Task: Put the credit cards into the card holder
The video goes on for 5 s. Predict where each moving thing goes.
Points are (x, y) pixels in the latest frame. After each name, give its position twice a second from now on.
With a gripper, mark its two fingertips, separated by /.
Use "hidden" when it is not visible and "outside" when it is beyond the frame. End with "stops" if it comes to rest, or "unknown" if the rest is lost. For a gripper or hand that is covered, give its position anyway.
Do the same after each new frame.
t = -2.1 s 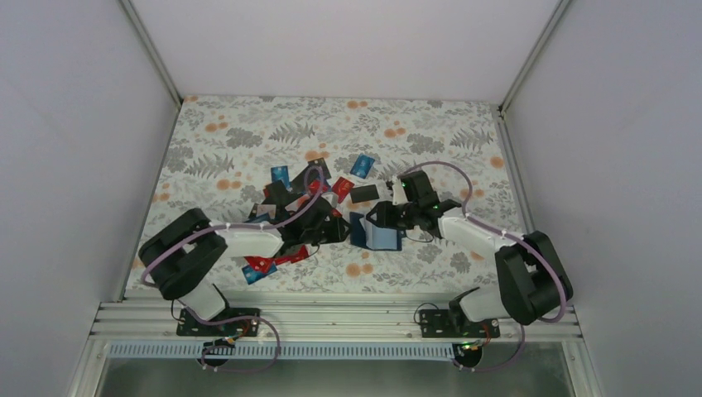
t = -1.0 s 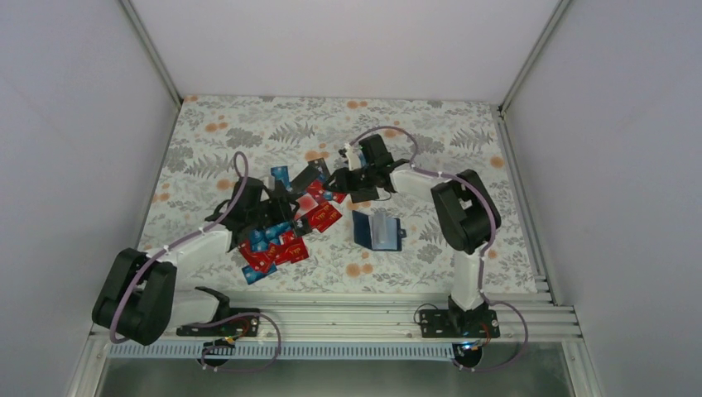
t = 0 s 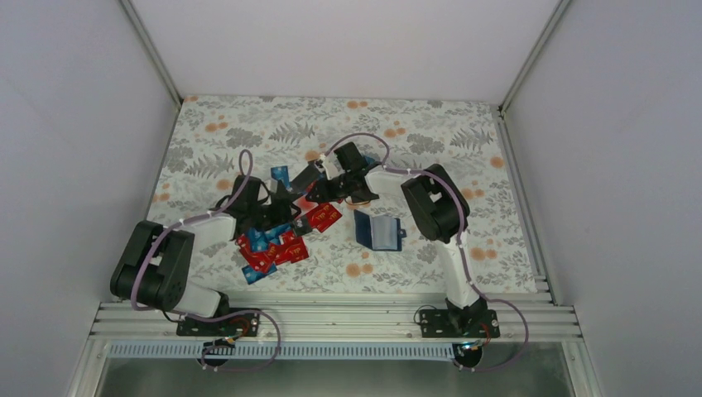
robot's left gripper: (285, 216)/(300, 210) (287, 212)/(302, 206) (287, 212)/(302, 205) (284, 214)/(296, 204) (280, 211)/(293, 201) (283, 205)/(296, 196) (285, 205)/(298, 198) (288, 209)/(301, 201) (292, 212)/(304, 203) (285, 220)/(299, 212) (287, 219)/(302, 211)
robot's right gripper: (307, 200)/(313, 199) (307, 201)/(312, 200) (306, 205)/(311, 204) (305, 206)/(310, 205) (305, 207)/(310, 206) (305, 207)/(310, 206) (305, 207)/(310, 206) (305, 208)/(310, 207) (306, 210)/(310, 209) stops

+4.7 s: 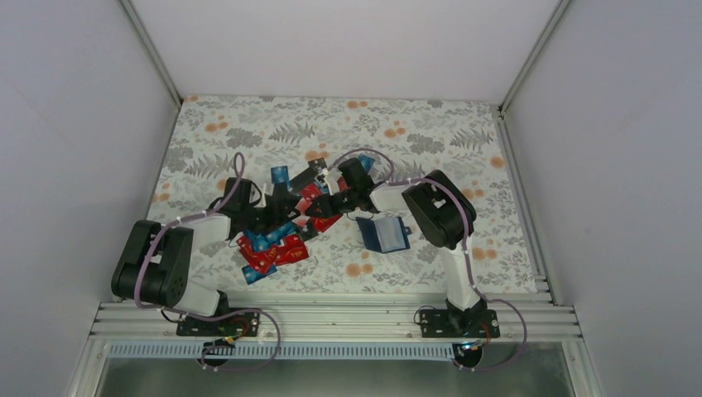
white card with red circles: (302, 212) (302, 212) (302, 209) (302, 209) (309, 199) (322, 183) (335, 167) (341, 154) (346, 153) (351, 154) (348, 164)
robot's left gripper: (284, 222)/(299, 213) (289, 218)/(303, 209) (291, 216)/(298, 211) (292, 215)/(292, 215) (292, 203)/(292, 203) (302, 179)/(302, 179) (323, 167)/(323, 167) (324, 159)/(324, 159) (329, 157)/(329, 157) (333, 161)/(333, 161) (329, 169)/(338, 175)
robot's right gripper: (307, 215)/(312, 214) (306, 215)/(311, 214) (306, 215)/(310, 214) (305, 215)/(310, 214) (307, 208)/(323, 206) (336, 192)/(348, 192) (340, 172)/(348, 175) (350, 161)/(356, 163) (351, 159)/(353, 160) (353, 155)/(353, 155) (351, 166)/(351, 166)

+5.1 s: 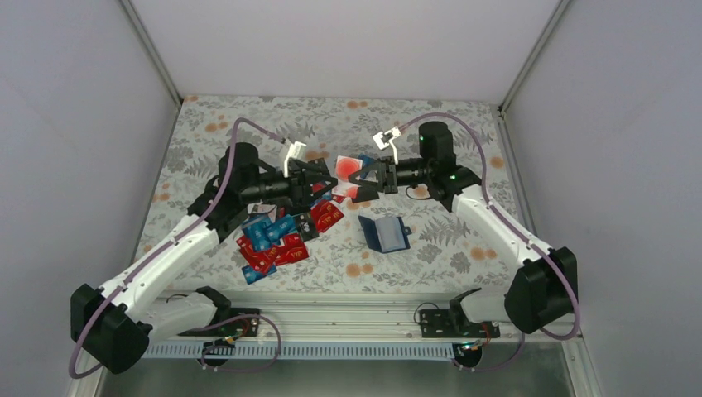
white card with red circles: (347, 177) (348, 186) (348, 186) (362, 199) (372, 216) (372, 225) (368, 227) (365, 225) (361, 220) (350, 220) (362, 209)
robot's left gripper: (329, 173)/(336, 181) (333, 180)/(337, 186) (340, 184)/(340, 184) (369, 207)/(369, 207) (373, 222)/(374, 222) (367, 224)/(367, 224) (363, 228)/(363, 228) (361, 226)/(361, 226) (358, 218)/(359, 219) (345, 221)/(345, 221) (358, 209)/(358, 210)
robot's right gripper: (350, 178)/(350, 178) (351, 188)/(351, 187) (350, 186)/(352, 182) (387, 205)/(410, 210) (384, 223)/(404, 230) (381, 230)/(400, 237) (378, 231)/(395, 239) (373, 232)/(385, 239) (368, 229)/(378, 237) (356, 229)/(366, 235) (353, 230)/(363, 236)

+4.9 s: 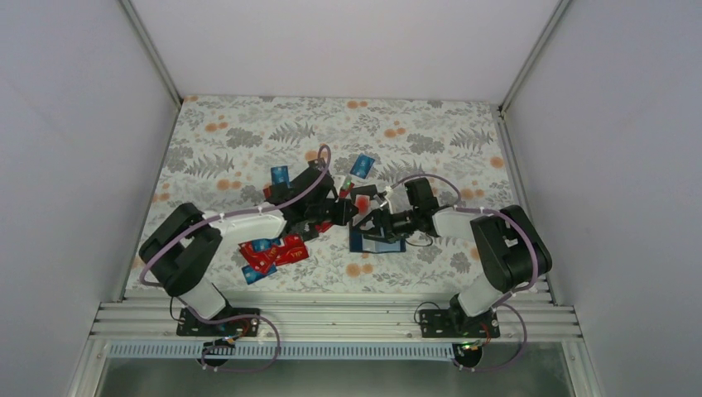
white card with red circles: (361, 209) (368, 209) (371, 217) (371, 226) (370, 233) (370, 236) (372, 236) (375, 232) (379, 229) stops
robot's left gripper: (357, 210)/(357, 210) (365, 210)/(365, 210) (367, 217)/(368, 217) (367, 225)/(367, 225) (367, 232)/(367, 232) (366, 236)/(366, 236) (367, 236)/(367, 235) (369, 230)/(369, 230) (372, 227)/(372, 227) (376, 226)/(376, 226) (378, 224)/(379, 224)
robot's right gripper: (353, 230)/(363, 236) (352, 230)/(363, 236) (368, 222)/(385, 227) (389, 232)/(406, 238) (390, 232)/(405, 238) (388, 231)/(404, 237) (386, 230)/(402, 235) (385, 230)/(400, 235) (385, 230)/(399, 235) (386, 231)/(409, 239) (382, 228)/(403, 235)

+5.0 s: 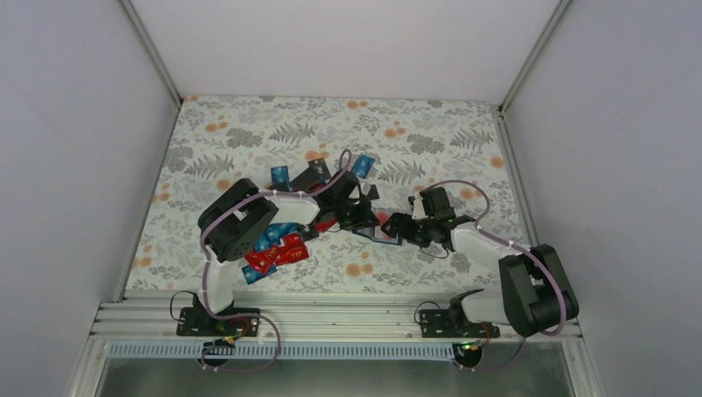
white card with red circles: (383, 226) (384, 223) (381, 222) (375, 226) (371, 227) (371, 226) (372, 225) (372, 224) (373, 223) (379, 227) (367, 229)
dark blue card holder: (377, 228) (374, 226) (372, 225) (366, 225) (363, 225) (364, 225) (365, 225) (365, 225) (366, 224) (371, 228) (371, 229)
robot's left gripper: (378, 224)/(379, 224) (381, 223)/(383, 223) (377, 221)/(389, 220) (362, 218)/(388, 217) (361, 208)/(374, 211) (361, 217)/(365, 218) (363, 218)/(364, 219) (364, 218)/(365, 218) (365, 218)/(366, 218) (371, 225)/(371, 225) (362, 218)/(362, 218)
robot's right gripper: (382, 228)/(403, 235) (381, 228)/(401, 234) (382, 229)/(403, 235) (383, 226)/(404, 231) (372, 217)/(388, 223) (374, 213)/(387, 220) (376, 215)/(388, 222) (375, 214)/(387, 221) (373, 210)/(385, 217) (372, 211)/(384, 218) (362, 213)/(374, 219)

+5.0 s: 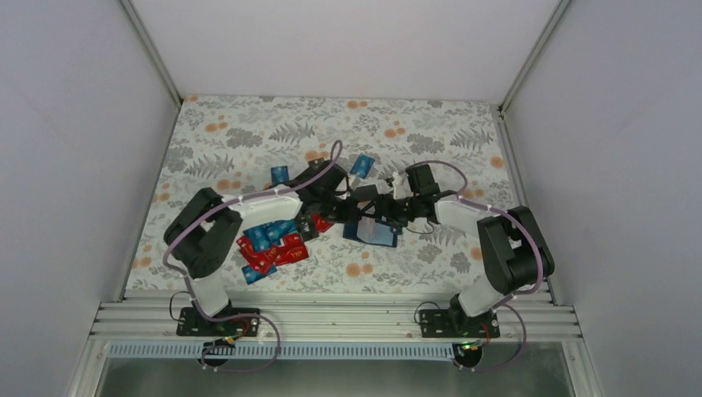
red card: (292, 253) (292, 253) (292, 253) (292, 253) (292, 253) (299, 253) (306, 252) (310, 251) stops
red card: (258, 260) (258, 260) (258, 260) (258, 260) (258, 260) (265, 263) (279, 267) (291, 271) (297, 274) (308, 272) (311, 273)
blue card: (281, 227) (281, 227) (281, 227) (281, 227) (281, 227) (290, 227) (297, 226) (298, 225) (297, 222) stops
robot's left gripper: (360, 218)/(361, 218) (315, 211)/(318, 211) (294, 221)/(300, 220) (275, 225)/(286, 222) (235, 239)/(265, 225) (260, 234)/(286, 227) (278, 249)/(303, 241) (260, 259)/(288, 250) (280, 255)/(302, 254) (292, 263)/(313, 264) (287, 261)/(307, 262)
robot's right gripper: (361, 213)/(373, 219) (339, 216)/(353, 222) (332, 204)/(345, 208) (315, 222)/(329, 221) (310, 248)/(325, 244) (318, 249)/(333, 244) (322, 252)/(337, 248) (316, 258)/(330, 254) (320, 272)/(335, 268) (318, 278)/(332, 275) (317, 263)/(331, 260)

